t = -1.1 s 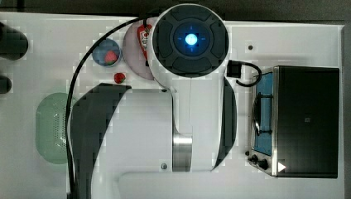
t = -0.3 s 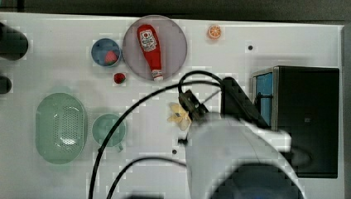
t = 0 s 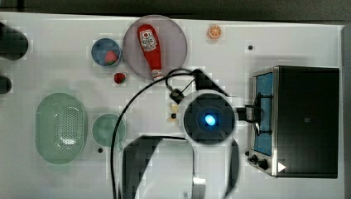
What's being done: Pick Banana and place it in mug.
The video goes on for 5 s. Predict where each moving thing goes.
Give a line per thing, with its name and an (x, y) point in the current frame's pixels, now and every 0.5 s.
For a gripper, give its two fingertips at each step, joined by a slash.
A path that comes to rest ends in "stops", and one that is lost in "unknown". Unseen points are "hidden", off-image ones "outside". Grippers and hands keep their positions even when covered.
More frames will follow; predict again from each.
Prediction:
yellow peeled toy banana: (180, 116) hidden (180, 116) (180, 116) (180, 116) (182, 115) (184, 112) hidden hidden (99, 128) (99, 132)
gripper: (206, 122)/(182, 100) (196, 133)/(173, 124) (203, 124)/(181, 120) (197, 123)/(176, 121) (193, 120)/(180, 118) (195, 118)/(185, 117) (199, 122)/(186, 120) (210, 126)/(193, 123) (157, 126)/(140, 122) (98, 131)/(86, 127) (103, 133)/(92, 129)

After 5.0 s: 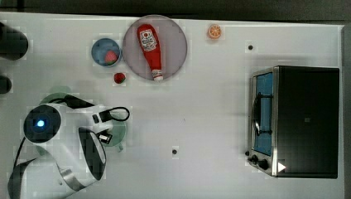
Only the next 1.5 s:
yellow peeled toy banana: (99, 132) hidden (112, 135) hidden
gripper: (103, 134)/(92, 129) (113, 133)/(99, 126) (116, 138)/(95, 126) (117, 136)/(91, 120)

